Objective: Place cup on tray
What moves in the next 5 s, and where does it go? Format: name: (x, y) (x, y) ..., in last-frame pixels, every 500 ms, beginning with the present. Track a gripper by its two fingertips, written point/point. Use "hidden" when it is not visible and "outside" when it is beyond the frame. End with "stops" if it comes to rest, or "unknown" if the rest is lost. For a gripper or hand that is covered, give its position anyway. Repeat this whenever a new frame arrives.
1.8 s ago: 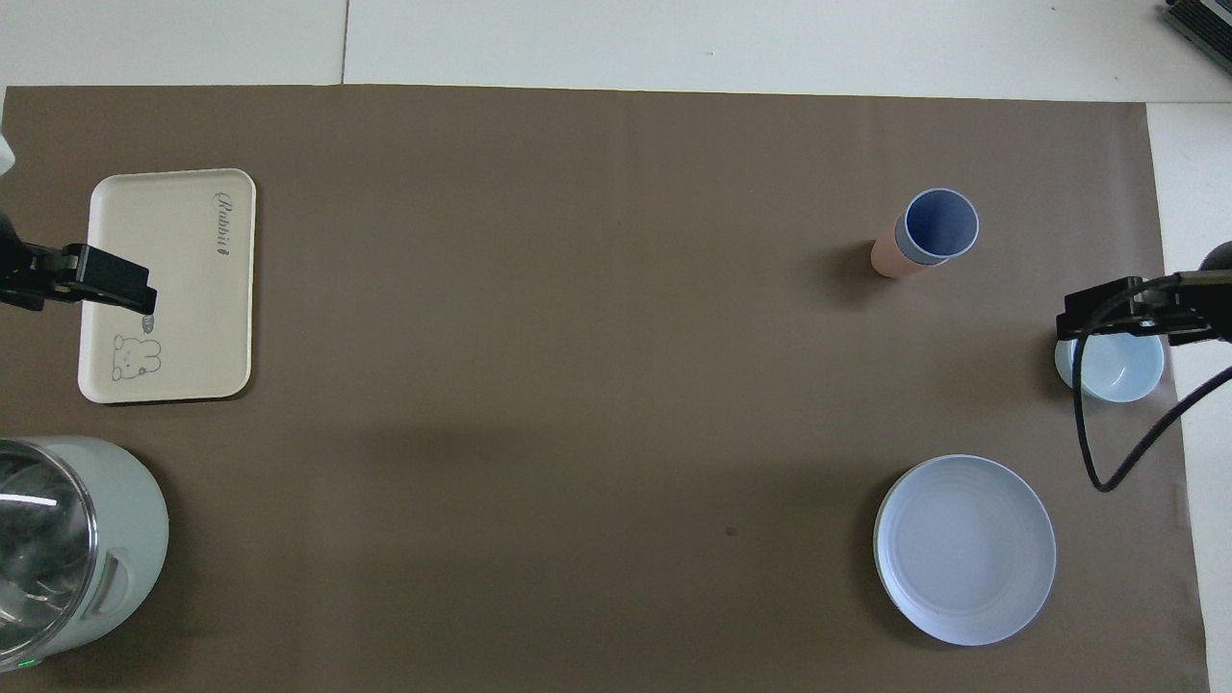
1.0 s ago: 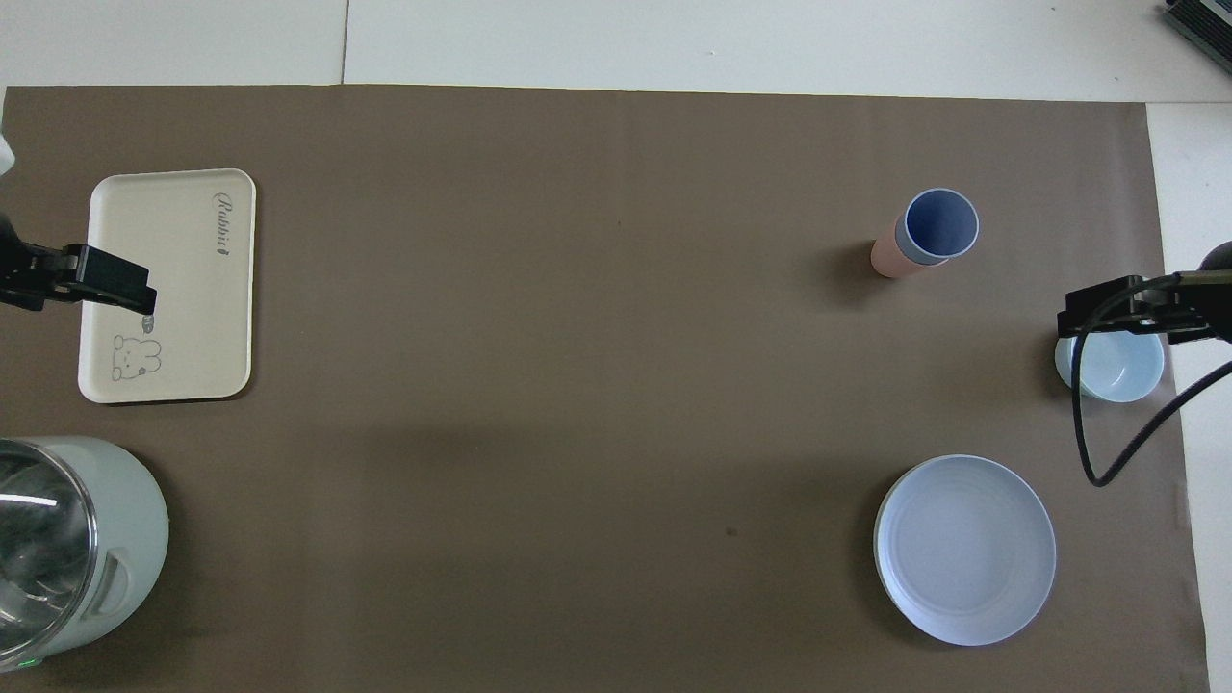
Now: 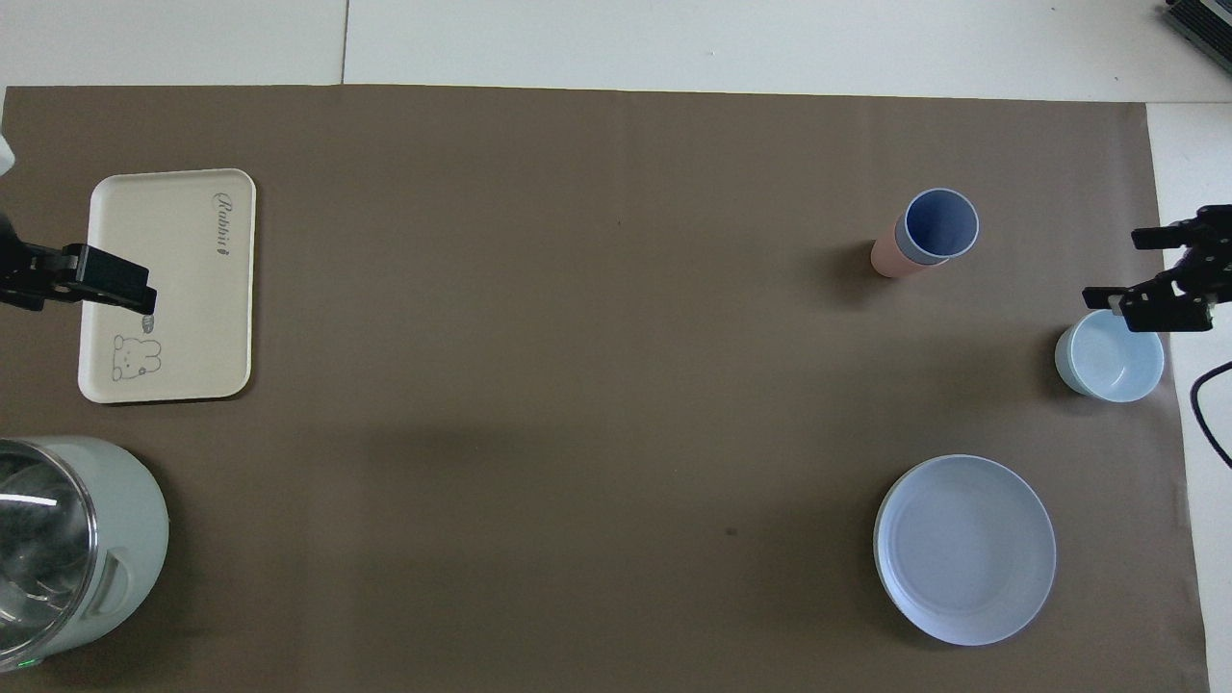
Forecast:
blue cup: (926, 233) (926, 233) (926, 233) (926, 233) (926, 230) (921, 229) (917, 232) (913, 228) (902, 187) (826, 200) (726, 237)
pink cup: (911, 243) (911, 243) (911, 243) (911, 243) (911, 241) (906, 241) (901, 242) (898, 239) (892, 207) (832, 216) (743, 251)
robot's left gripper: (144, 301)/(38, 299) (144, 301)/(38, 299) (144, 301)/(38, 299) (144, 301)/(38, 299) (144, 301)/(38, 299) (144, 301)/(38, 299) (144, 301)/(38, 299) (144, 301)/(38, 299) (145, 301)/(39, 299) (154, 305)/(48, 302) (266, 269)/(175, 274)
robot's right gripper: (1140, 240)/(1091, 295) (1062, 222)/(1031, 279) (1009, 224)/(985, 280) (971, 221)/(948, 277) (941, 215)/(915, 269) (927, 215)/(901, 268) (911, 218)/(886, 272) (905, 218)/(883, 264) (901, 178)/(874, 230) (846, 196)/(817, 255) (721, 237)/(694, 306)

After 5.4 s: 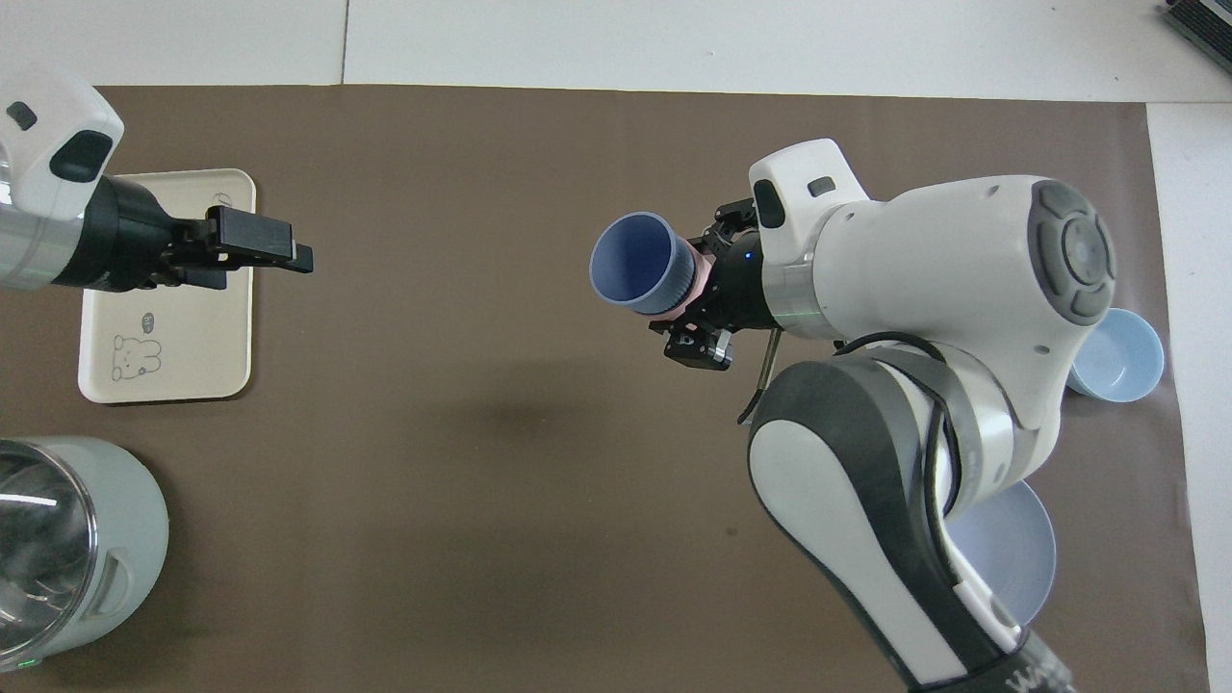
blue cup: (647, 268) (601, 293) (599, 294) (597, 294) (490, 258) (316, 233) (157, 245) (130, 265) (132, 260) stops
pink cup: (672, 281) (635, 302) (634, 303) (634, 303) (634, 298) (663, 271) (723, 227) (884, 186) (901, 201) (913, 217) (907, 230)
robot's left gripper: (382, 246)/(313, 275) (543, 285)/(481, 315) (578, 316)/(549, 327) (559, 302)/(554, 304) (484, 264)/(480, 265) (229, 232)/(225, 234) (33, 258)/(28, 258) (78, 263)/(73, 263) (92, 253)/(75, 254) (92, 226)/(20, 229) (159, 239)/(70, 238)
robot's right gripper: (660, 264)/(633, 338) (648, 270)/(622, 345) (647, 271)/(622, 346) (648, 271)/(623, 346) (646, 264)/(620, 338) (688, 239)/(658, 312) (829, 157)/(798, 226) (896, 158)/(871, 219) (918, 179)/(896, 233) (916, 194)/(897, 248) (901, 208)/(884, 260)

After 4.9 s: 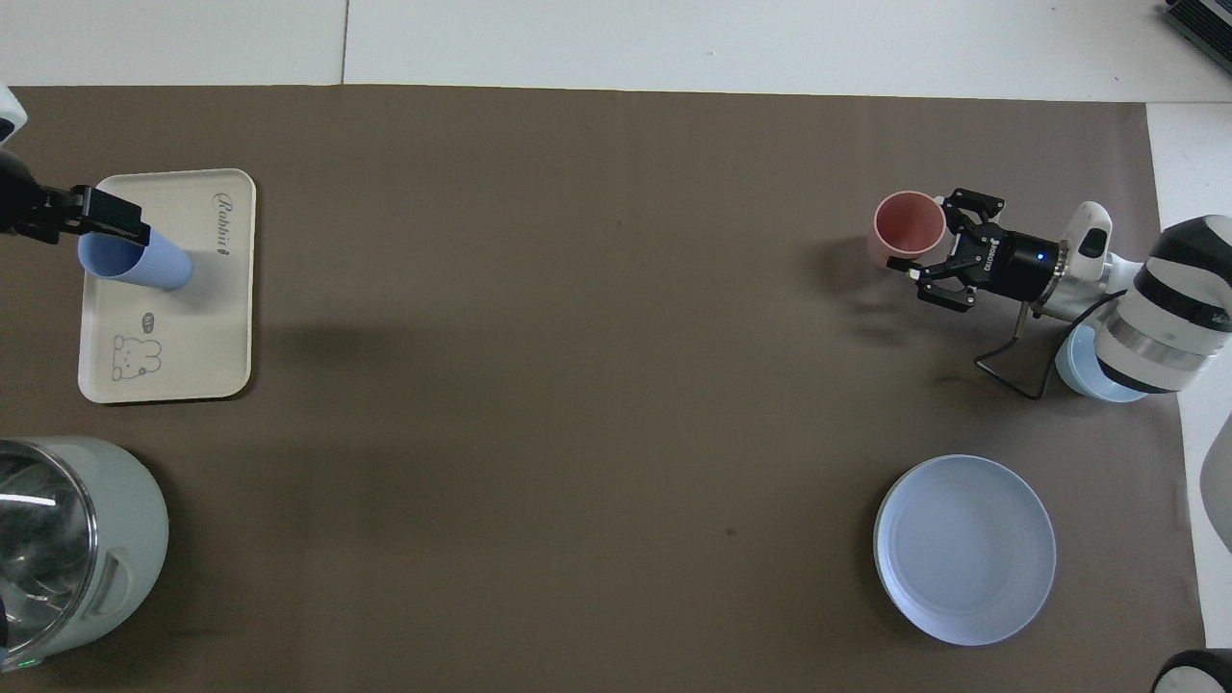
robot's left gripper: (149, 237)/(61, 236) (140, 268)/(40, 267) (172, 290)/(70, 292) (188, 308)/(86, 311) (185, 305)/(81, 308) (178, 293)/(74, 297) (169, 293)/(64, 297) stops
robot's right gripper: (903, 206)/(885, 259) (900, 210)/(883, 261) (909, 206)/(888, 267) (924, 199)/(903, 261) (973, 187)/(950, 248) (1000, 203)/(963, 258) (1065, 237)/(987, 264) (1172, 309)/(1072, 308) (1202, 346)/(1097, 345) (1223, 343)/(1110, 346) (1223, 344)/(1110, 348)

